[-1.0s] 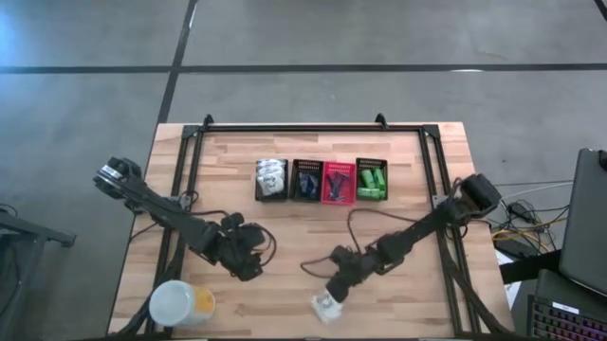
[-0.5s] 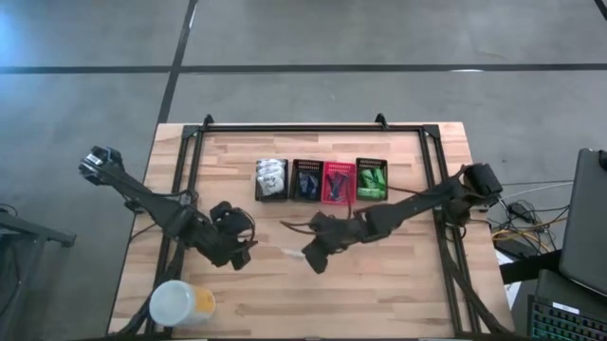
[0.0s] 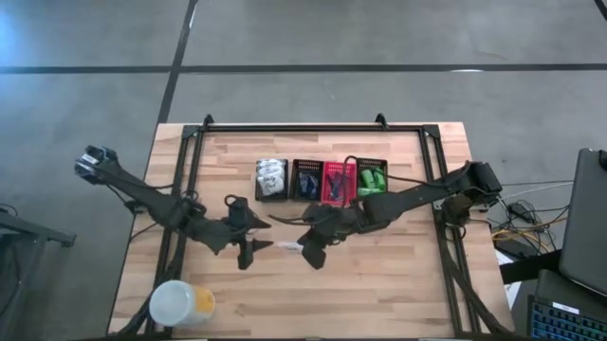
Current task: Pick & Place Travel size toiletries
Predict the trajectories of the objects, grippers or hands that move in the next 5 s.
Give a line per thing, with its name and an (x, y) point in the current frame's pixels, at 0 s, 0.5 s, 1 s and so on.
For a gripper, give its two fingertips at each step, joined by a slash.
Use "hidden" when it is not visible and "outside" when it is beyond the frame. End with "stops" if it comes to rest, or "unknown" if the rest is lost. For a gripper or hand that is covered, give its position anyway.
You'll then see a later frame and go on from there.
small white toiletry packet: (290, 246) (290, 247) (290, 249) (288, 244) (279, 219) (275, 198) (276, 182) (275, 168) (275, 161) (274, 157) (273, 156)
robot's left gripper: (270, 224)/(272, 239) (282, 222)/(286, 242) (287, 232)/(290, 251) (287, 241)/(287, 242) (268, 228)/(268, 228) (256, 186)/(257, 187) (259, 183)/(259, 184) (262, 178)/(262, 178) (262, 170)/(264, 180) (266, 148)/(270, 159) (267, 142)/(273, 153)
robot's right gripper: (299, 243)/(299, 243) (299, 243)/(299, 243) (299, 246)/(299, 246) (299, 246)/(299, 246) (299, 249)/(303, 241) (303, 242)/(305, 231) (306, 223)/(308, 215) (323, 210)/(325, 206) (345, 195)/(345, 193) (380, 175)/(381, 173) (379, 198)/(378, 193)

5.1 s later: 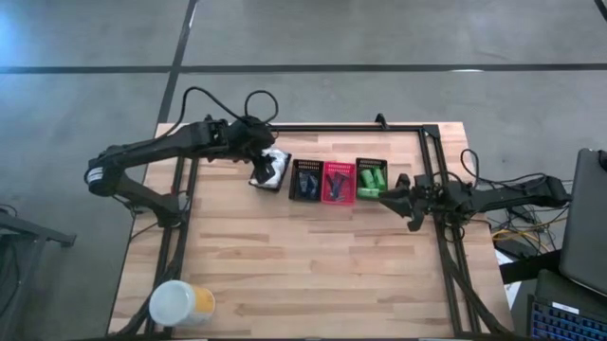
robot's left gripper: (268, 144)/(274, 155) (271, 146)/(277, 156) (273, 144)/(280, 154) (288, 132)/(293, 143) (293, 115)/(299, 127) (268, 109)/(275, 121) (228, 132)/(232, 144) (220, 158)/(222, 170) (228, 171)/(230, 182) (237, 182)/(239, 194) (237, 183)/(239, 194)
robot's right gripper: (379, 200)/(378, 195) (377, 202)/(376, 197) (379, 200)/(378, 195) (387, 188)/(385, 183) stops

